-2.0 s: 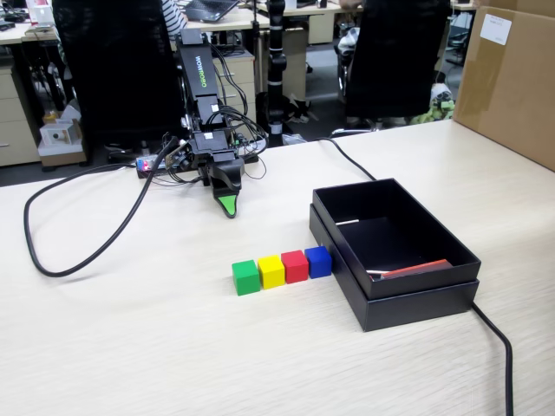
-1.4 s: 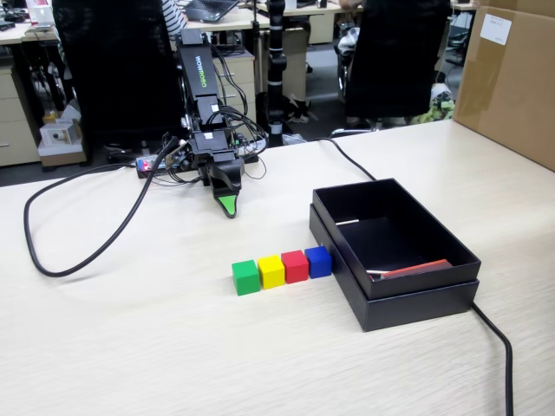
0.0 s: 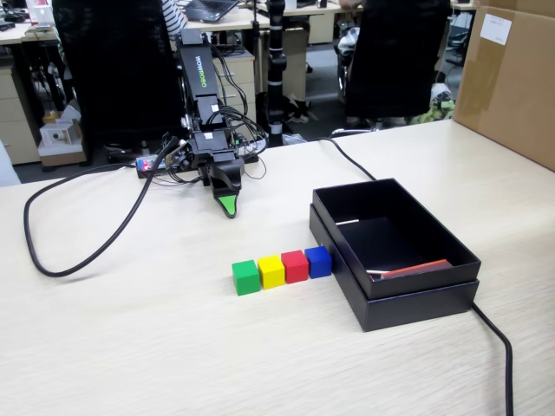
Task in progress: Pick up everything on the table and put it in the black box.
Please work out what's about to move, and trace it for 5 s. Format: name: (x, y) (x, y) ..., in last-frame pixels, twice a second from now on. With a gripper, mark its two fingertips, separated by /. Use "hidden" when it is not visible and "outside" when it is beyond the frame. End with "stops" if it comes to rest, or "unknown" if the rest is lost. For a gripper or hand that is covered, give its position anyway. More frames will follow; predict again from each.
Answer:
green cube: (245, 277) (245, 277) (245, 277) (245, 277) (246, 277) (246, 277) (247, 277) (291, 256) (345, 229) (375, 219) (373, 234)
robot gripper: (232, 217)/(236, 192) (232, 217)/(236, 192) (230, 212)/(236, 195) (228, 206)/(236, 198) (232, 225)/(239, 225) (237, 249)/(243, 258) (242, 273)/(246, 291) (284, 256)/(294, 272) (336, 229)/(353, 239) (365, 219)/(386, 227) (359, 212)/(385, 214)

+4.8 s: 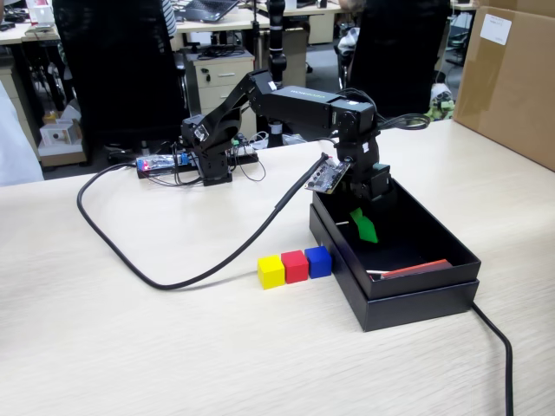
yellow cube: (271, 271) (271, 271) (271, 271) (271, 271) (270, 269) (321, 215) (370, 187) (380, 215) (381, 226) stops
robot gripper: (362, 228)/(383, 237) (354, 189)/(388, 181) (276, 226)/(297, 235) (262, 260)/(274, 279) (264, 270)/(269, 288) (313, 220)/(326, 229) (359, 192)/(380, 197) (367, 214)/(390, 221) (347, 197)/(378, 194) (298, 215)/(324, 221) (278, 248)/(294, 265)

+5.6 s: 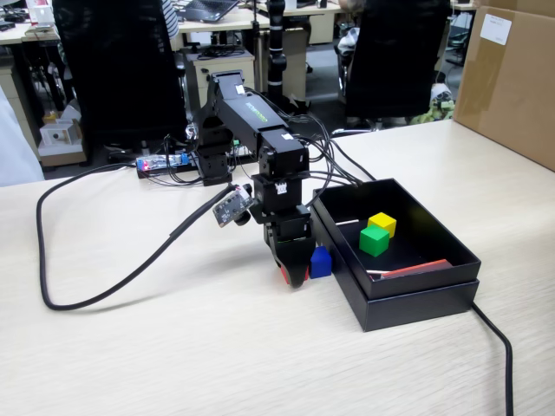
red cube: (295, 266) (290, 224) (388, 188) (386, 208) stops
blue cube: (317, 262) (317, 262) (317, 262) (317, 262) (317, 262) (317, 262) (317, 262) (314, 231) (336, 199) (377, 211) (381, 222)
robot gripper: (287, 268)/(296, 287) (281, 231)/(291, 244) (378, 193)/(401, 198) (367, 213)/(406, 209) (344, 228)/(381, 230) (318, 242)/(349, 255) (300, 256)/(322, 276) (302, 236)/(314, 248) (324, 207)/(339, 215) (364, 213)/(389, 220) (351, 196)/(383, 190)

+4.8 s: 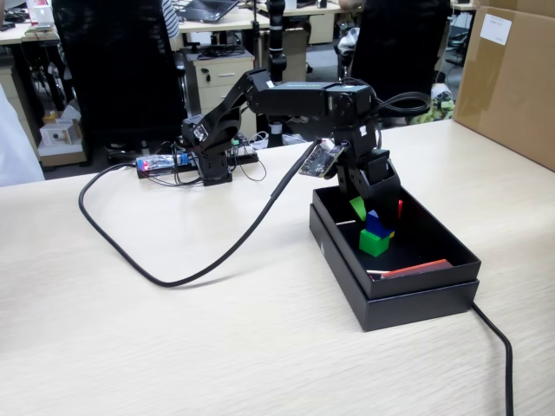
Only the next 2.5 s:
robot gripper: (364, 221)/(395, 226) (331, 159)/(367, 136) (249, 179)/(261, 162) (229, 210)/(236, 188) (226, 218)/(232, 193) (226, 218)/(231, 193)

